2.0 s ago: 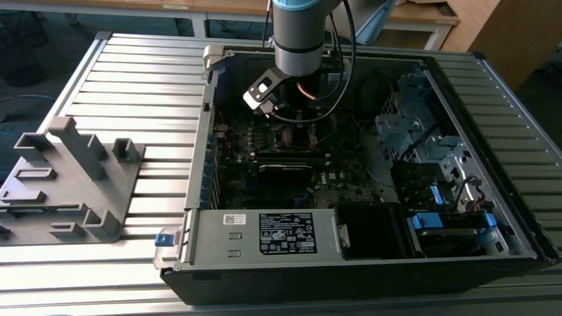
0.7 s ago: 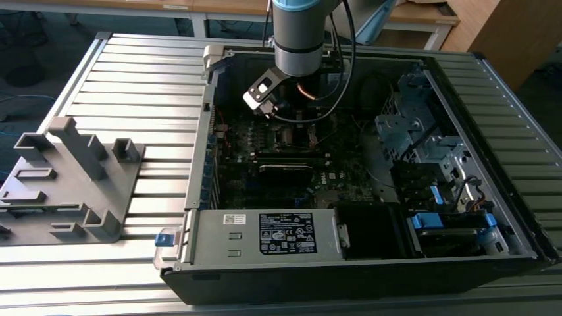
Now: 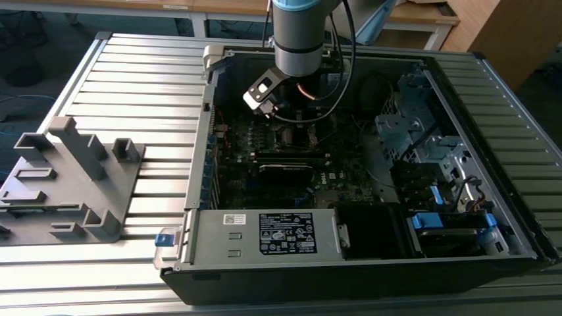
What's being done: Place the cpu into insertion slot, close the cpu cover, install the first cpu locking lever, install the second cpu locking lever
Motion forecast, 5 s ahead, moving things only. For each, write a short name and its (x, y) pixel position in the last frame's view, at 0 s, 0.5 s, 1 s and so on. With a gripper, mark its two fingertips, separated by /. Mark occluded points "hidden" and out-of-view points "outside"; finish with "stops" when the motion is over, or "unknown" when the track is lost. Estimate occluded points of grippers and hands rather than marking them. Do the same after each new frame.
metal cpu socket cover: (313, 133) (313, 133) (313, 133) (313, 133) (313, 133) (313, 133) (312, 133) (310, 133) (306, 134) (301, 135) (297, 136)
gripper: (297, 148)/(296, 132) (297, 148)/(296, 132) (297, 148)/(296, 132) (297, 149)/(296, 131) (298, 147)/(296, 129) (298, 145)/(297, 127) (298, 144)/(297, 126) (298, 144)/(297, 126) (298, 141)/(297, 130) (298, 138)/(297, 133) (298, 135)/(298, 135)

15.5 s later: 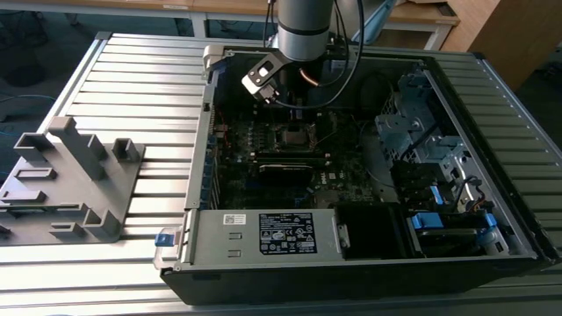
gripper: (294, 132)/(294, 131) (294, 131)/(294, 131) (294, 131)/(294, 131) (294, 129)/(294, 129) (294, 128)/(294, 128) (295, 125)/(295, 125) (295, 123)/(295, 123) stops

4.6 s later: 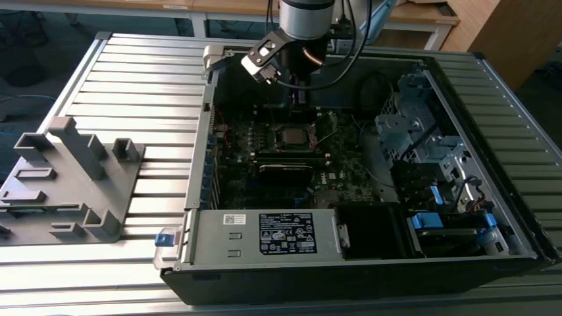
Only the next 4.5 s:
gripper: (296, 119)/(296, 119) (296, 119)/(296, 119) (296, 118)/(296, 118) (296, 118)/(296, 118) (298, 118)/(298, 118) (300, 118)/(300, 118) (304, 118)/(304, 118) stops

